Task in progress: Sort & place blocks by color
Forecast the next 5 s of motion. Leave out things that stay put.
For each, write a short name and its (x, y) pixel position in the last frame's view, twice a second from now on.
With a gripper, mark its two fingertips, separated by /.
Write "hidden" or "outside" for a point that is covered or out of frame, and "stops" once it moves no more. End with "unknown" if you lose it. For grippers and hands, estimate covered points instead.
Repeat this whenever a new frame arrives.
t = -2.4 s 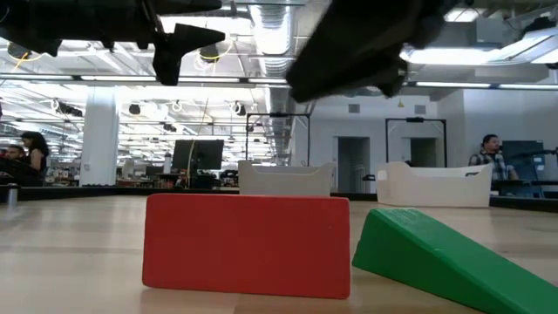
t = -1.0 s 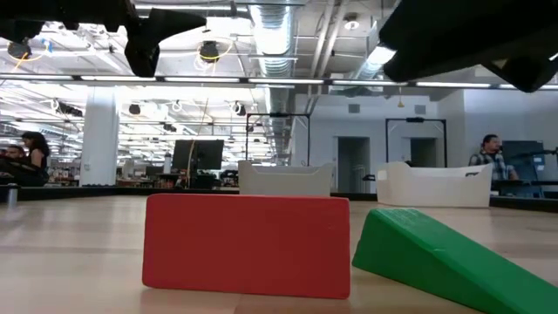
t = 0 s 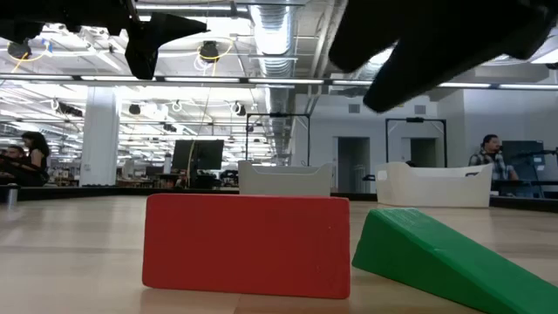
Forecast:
green wedge block: (452, 262) (452, 262) (444, 260) (431, 258) (436, 255) (449, 252) (445, 252) (452, 250) (458, 249) (495, 220) hidden
robot's left gripper: (206, 24)/outside (205, 26)/outside (205, 27)/outside (205, 34)/(203, 3) (205, 36)/(204, 5) (205, 37)/(204, 7) (204, 38)/(204, 8) (204, 38)/(204, 8) (204, 39)/(204, 8) (204, 40)/(203, 10) (208, 22)/outside
robot's right gripper: (342, 73)/(374, 110) (373, 174)/(411, 181) (398, 166)/(433, 176) (402, 229)/(437, 230) (402, 246)/(438, 241) (434, 236)/(464, 232) (409, 197)/(443, 208) (357, 201)/(402, 212) (382, 238)/(417, 239) (432, 258)/(446, 252) (423, 50)/(431, 74)

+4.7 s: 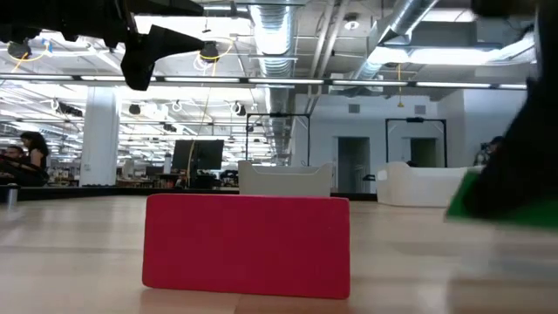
green wedge block: (518, 201) hidden hidden hidden hidden hidden hidden hidden hidden (113, 2) hidden
robot's left gripper: (204, 42)/(203, 12) (219, 12)/outside outside outside outside outside outside outside outside outside outside
robot's right gripper: (443, 209)/(453, 211) outside outside outside outside outside outside outside outside outside outside

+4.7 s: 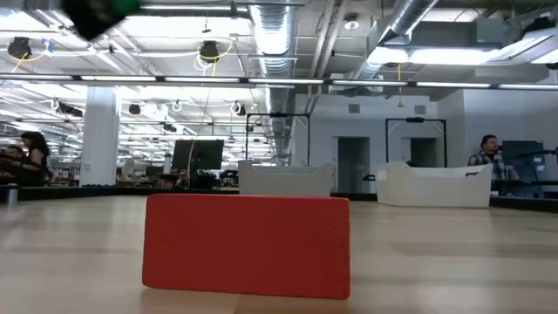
red rectangular block: (247, 245) (247, 245) (247, 245) (247, 245) (247, 245) (247, 245) (247, 245) (247, 245) (247, 245) (271, 216) (342, 142)
robot's right gripper: outside outside outside outside/(265, 33) (187, 5)/(214, 106) outside/(232, 95) (291, 160)/(277, 191) (294, 174)/(281, 199) (274, 204)/(274, 217) outside/(243, 280) (328, 150)/(331, 150)

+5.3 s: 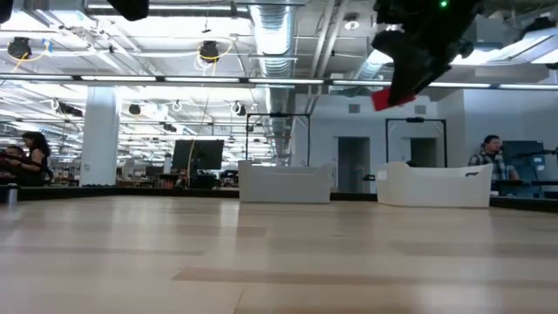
red rectangular block: (393, 97) (406, 132) hidden hidden hidden hidden hidden hidden hidden hidden hidden
robot's left gripper: outside outside outside outside outside outside outside (156, 21)/(156, 21) (148, 41)/(148, 41) (147, 85)/(147, 85) (147, 86)/(147, 86)
robot's right gripper: (388, 106)/(394, 103) (398, 133)/(404, 132) (416, 167)/(428, 167) (401, 150)/(412, 155) (412, 22)/(403, 40) outside/(454, 4) outside (485, 9)/(485, 9) (476, 52)/(476, 52) (474, 56)/(472, 57) (474, 57)/(471, 58)

